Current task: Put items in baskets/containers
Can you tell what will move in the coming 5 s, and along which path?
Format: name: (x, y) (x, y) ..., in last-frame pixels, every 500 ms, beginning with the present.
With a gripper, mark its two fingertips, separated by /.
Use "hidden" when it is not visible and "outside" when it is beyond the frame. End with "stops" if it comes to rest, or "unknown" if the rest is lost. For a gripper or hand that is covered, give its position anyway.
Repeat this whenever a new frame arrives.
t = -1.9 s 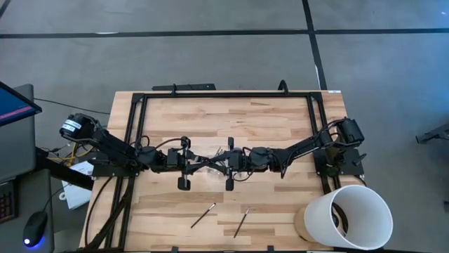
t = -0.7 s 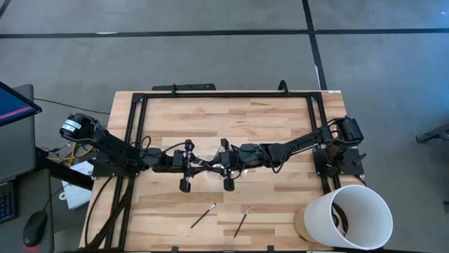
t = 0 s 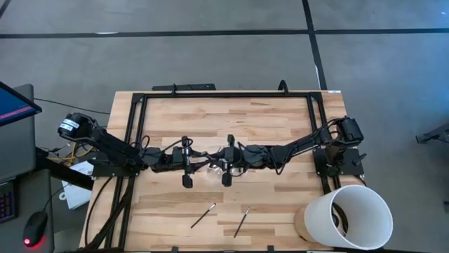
black makeup brush: (213, 161) (220, 159) (223, 159) (223, 160) stops
robot's left gripper: (210, 157)/(211, 162) (198, 154)/(199, 163) (197, 152)/(198, 160) (197, 152)/(198, 160) (197, 152)/(198, 160) (197, 152)/(198, 160) (197, 155)/(198, 163) (197, 162)/(198, 170) (197, 174)/(197, 182) (203, 191)/(203, 200) (205, 201)/(205, 209)
robot's right gripper: (206, 159)/(206, 157) (219, 156)/(219, 154) (224, 156)/(225, 155) (221, 157)/(222, 155) (222, 158)/(223, 156) (222, 158)/(223, 156) (222, 165)/(223, 162) (228, 168)/(229, 165) (231, 176)/(233, 173) (237, 191)/(238, 188) (234, 179)/(235, 176)

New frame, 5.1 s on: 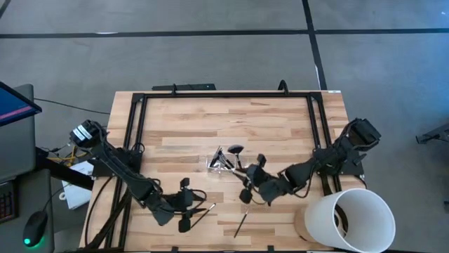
robot's left gripper: (206, 201)/(206, 209) (209, 197)/(209, 202) (208, 204)/(209, 210) (215, 207)/(215, 213) (210, 199)/(212, 204) (206, 200)/(209, 204) (210, 209)/(212, 214) (214, 211)/(216, 216) (207, 204)/(209, 208) (207, 210)/(210, 214) (205, 207)/(207, 211)

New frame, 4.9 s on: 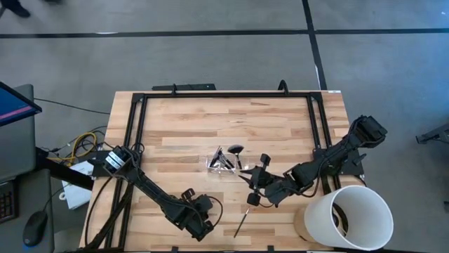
thin brush with pale tip: hidden hidden hidden hidden hidden (209, 169) (214, 160) (212, 157) stops
robot's left gripper: (205, 207)/(207, 211) (204, 206)/(206, 208) (203, 205)/(204, 205) (204, 202)/(204, 202) (210, 187)/(210, 188) (210, 172)/(210, 173) (216, 159)/(216, 160) (211, 154)/(211, 154) (215, 149)/(215, 150) stops

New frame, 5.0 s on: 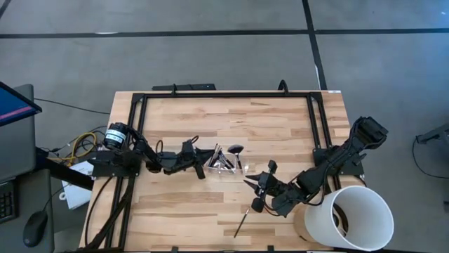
robot's left gripper: (215, 152)/(215, 152) (214, 152)/(215, 154) (213, 155)/(214, 158) (205, 165)/(206, 167) (197, 174)/(197, 178) (195, 167)/(195, 171) (184, 156)/(184, 161) (187, 155)/(187, 159) (187, 157)/(187, 161) (193, 170)/(192, 174) (193, 179)/(192, 183)
robot's right gripper: (244, 180)/(245, 177) (244, 180)/(245, 177) (244, 183)/(245, 180) (244, 183)/(245, 180) (235, 183)/(236, 180) (227, 181)/(229, 178) (230, 182)/(231, 180) (233, 189)/(234, 186) (235, 202)/(235, 198) (244, 217)/(243, 214) (247, 217)/(246, 213)

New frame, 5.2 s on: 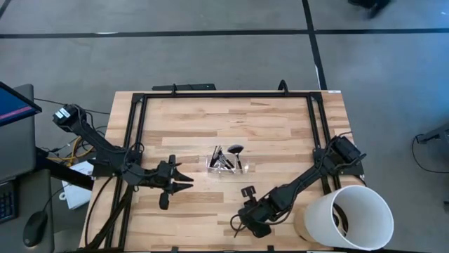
thin brush with silver ferrule: (242, 222) (242, 222) (242, 222) (242, 222) (242, 222) (242, 222) (242, 221) (242, 220) (239, 216) (233, 207) (225, 193)
robot's left gripper: (194, 181)/(193, 185) (193, 190)/(192, 193) (191, 195)/(190, 199) stops
robot's right gripper: (246, 215)/(245, 212) (247, 216)/(245, 213) (246, 216)/(244, 213) (247, 216)/(246, 213) (247, 215)/(245, 212) (247, 216)/(246, 213) (248, 215)/(246, 213) (247, 214)/(246, 211) (246, 211)/(245, 210) (241, 204)/(241, 204) (234, 192)/(234, 192)

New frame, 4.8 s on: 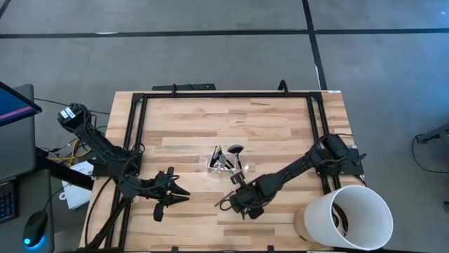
thin brush with silver ferrule: (227, 196) (221, 189) (217, 184) stops
robot's left gripper: (190, 195)/(189, 199) (191, 196)/(190, 200) (197, 195)/(197, 199) (209, 204)/(209, 207) (221, 199)/(222, 203) (221, 209)/(222, 210) (216, 191)/(216, 192) (221, 197)/(221, 198) (213, 182)/(214, 187) (211, 178)/(213, 185) (211, 185)/(213, 191)
robot's right gripper: (239, 196)/(238, 196) (227, 188)/(227, 187) (223, 185)/(223, 185) (237, 177)/(237, 177) (250, 177)/(250, 177) (249, 177)/(249, 177) (248, 176)/(248, 176) (248, 181)/(248, 181) (250, 187)/(250, 187) stops

